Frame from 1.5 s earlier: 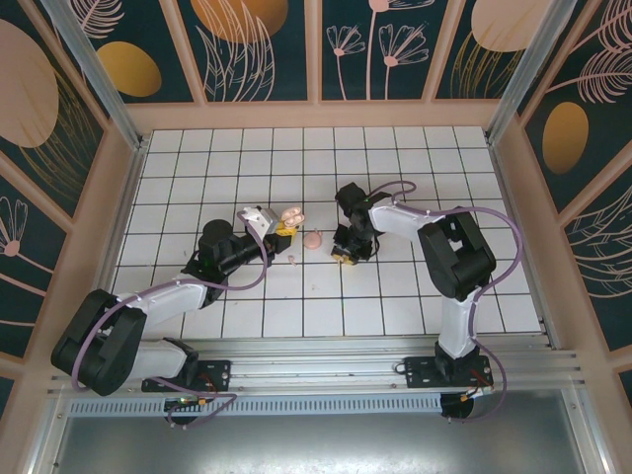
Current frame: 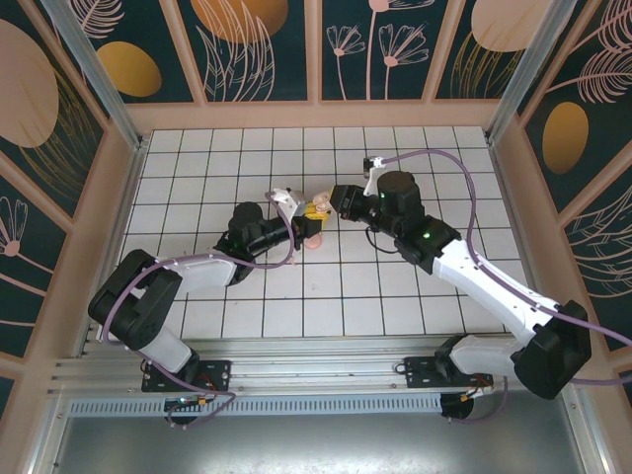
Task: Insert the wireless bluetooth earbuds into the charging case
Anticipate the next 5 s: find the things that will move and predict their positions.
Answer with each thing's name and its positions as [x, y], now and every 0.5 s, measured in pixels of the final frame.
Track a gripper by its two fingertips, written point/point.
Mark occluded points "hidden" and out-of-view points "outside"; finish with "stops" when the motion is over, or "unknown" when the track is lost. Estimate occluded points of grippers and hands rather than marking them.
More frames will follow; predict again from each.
robot's right gripper: [332, 191]/[337, 192] [327, 193]/[332, 194] [325, 195]/[330, 196] [325, 196]/[330, 197] [322, 197]/[327, 198] [318, 199]/[323, 200] [318, 200]/[324, 201] [318, 203]/[326, 204] [318, 202]/[328, 204] [324, 197]/[335, 198] [350, 182]/[364, 180]

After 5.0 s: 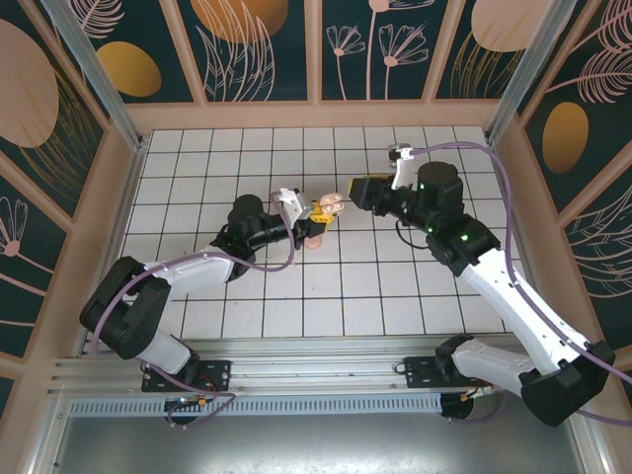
cream charging case: [331, 204] [331, 211] [332, 217] [331, 218] [331, 218] [337, 209] [350, 193] [370, 203] [380, 220] stops
robot's left gripper: [330, 211]/[332, 216] [330, 220]/[331, 225] [330, 222]/[332, 228] [330, 222]/[332, 228] [330, 221]/[331, 227] [334, 212]/[335, 217] [345, 193]/[348, 195] [370, 214]/[373, 213] [382, 225]/[386, 223] [378, 230]/[386, 226] [367, 226]/[380, 223]
robot's right gripper: [350, 182]/[364, 180] [350, 202]/[364, 184] [341, 225]/[344, 195] [335, 236]/[333, 207] [339, 241]/[338, 216] [350, 235]/[359, 215] [382, 203]/[398, 204] [409, 205]/[423, 215] stops

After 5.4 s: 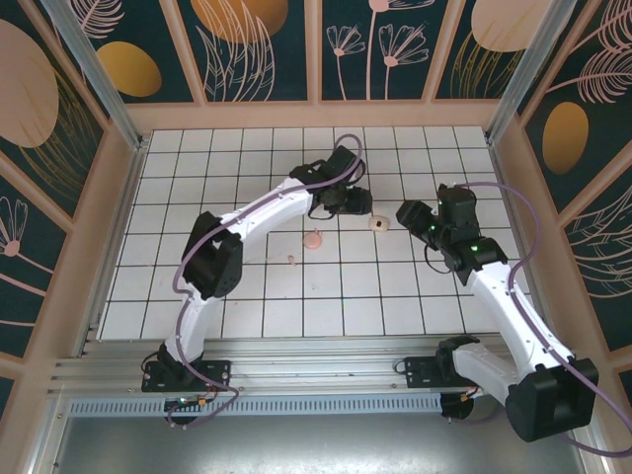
robot's left gripper: [349, 207]/[365, 207] [298, 223]/[317, 223] [295, 235]/[314, 236] [297, 238]/[317, 239] [303, 233]/[323, 233] [307, 228]/[328, 228] [304, 238]/[325, 238] [302, 244]/[322, 246] [305, 241]/[322, 243] [305, 237]/[320, 239] [315, 230]/[327, 236]
robot's right gripper: [403, 210]/[416, 219] [397, 211]/[410, 220] [393, 211]/[407, 220] [392, 211]/[406, 220] [392, 211]/[406, 220] [391, 212]/[405, 221] [391, 212]/[405, 221] [391, 212]/[405, 221] [391, 213]/[404, 222] [387, 214]/[400, 223] [371, 213]/[381, 217]

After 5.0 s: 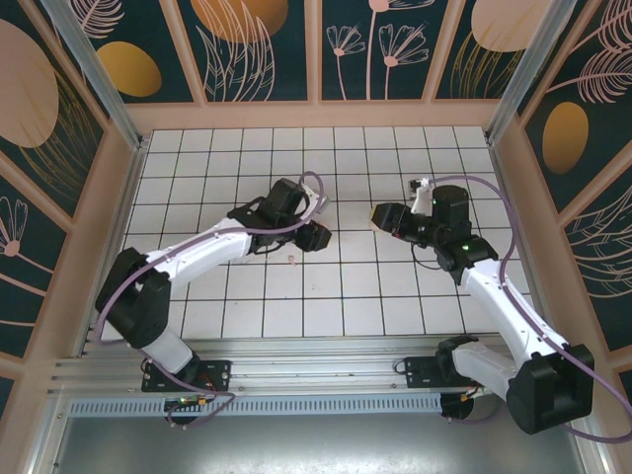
pink charging case: hidden [327, 230] [330, 232] [330, 232] [331, 232] [337, 235] [347, 236] [346, 243] stops
robot's left gripper: [315, 230]/[327, 236] [323, 225]/[330, 238] [327, 226]/[334, 240] [331, 226]/[337, 239] [330, 222]/[337, 238] [330, 220]/[337, 247] [331, 226]/[332, 251] [334, 237]/[332, 255] [337, 243]/[334, 258] [339, 245]/[338, 252] [347, 244]/[347, 250]
robot's right gripper: [371, 213]/[381, 217] [350, 229]/[358, 229] [339, 231]/[347, 231] [334, 230]/[341, 231] [335, 229]/[338, 229] [346, 230]/[349, 229] [353, 243]/[354, 239] [345, 253]/[345, 248] [344, 253]/[344, 248] [344, 256]/[345, 244] [357, 254]/[363, 236]

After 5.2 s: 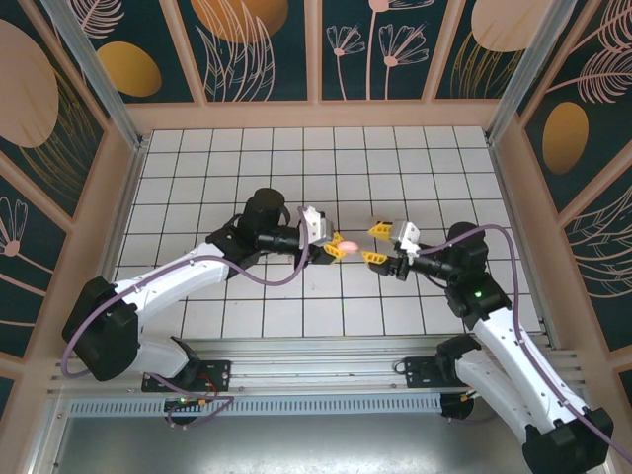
pink charging case: [348, 247] [348, 243] [349, 242] [349, 239] [347, 236] [344, 237] [341, 239] [340, 239] [338, 237] [308, 224] [268, 212]
robot's left gripper: [344, 245]/[344, 251] [346, 241]/[346, 247] [347, 242]/[346, 248] [346, 239]/[346, 246] [343, 229]/[343, 246] [342, 235]/[341, 249] [341, 238]/[341, 247] [341, 239]/[341, 246] [339, 244]/[339, 250] [310, 227]/[312, 232] [266, 215]/[269, 218]
robot's right gripper: [362, 252]/[368, 233] [358, 253]/[363, 233] [354, 247]/[354, 235] [354, 245]/[354, 239] [356, 235]/[356, 229] [345, 244]/[345, 239] [346, 243]/[346, 237] [346, 243]/[348, 227] [353, 226]/[357, 211] [358, 207]/[364, 198] [329, 215]/[337, 212]

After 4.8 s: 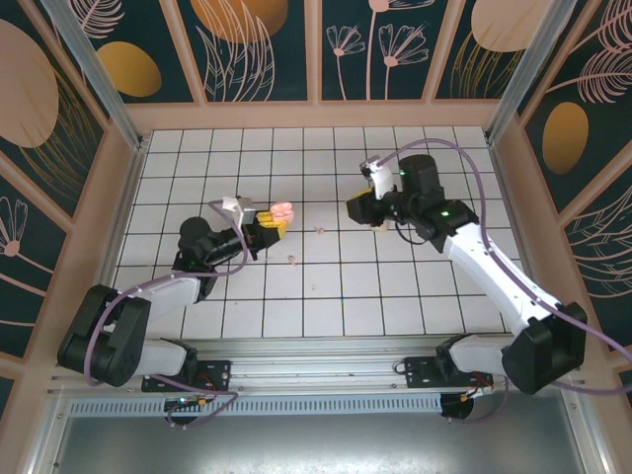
pink charging case: [281, 212] [247, 210] [235, 212] [233, 211] [233, 211] [234, 212] [247, 216] [272, 219] [296, 216] [304, 214] [301, 208]
robot's left gripper: [284, 218]/[286, 222] [251, 215]/[254, 218] [238, 217]/[241, 219] [238, 217]/[241, 219] [238, 217]/[241, 219] [238, 218]/[241, 219] [244, 219]/[247, 221] [274, 227]/[277, 230] [302, 222]/[305, 225] [307, 220]/[310, 224] [304, 214]/[307, 218]
robot's right gripper: [346, 205]/[354, 199] [304, 222]/[315, 221] [284, 242]/[295, 241] [286, 255]/[296, 254] [288, 258]/[295, 256] [290, 257]/[295, 256] [296, 258]/[300, 258] [317, 229]/[321, 230] [322, 200]/[325, 201] [314, 198]/[317, 199] [311, 201]/[314, 201]

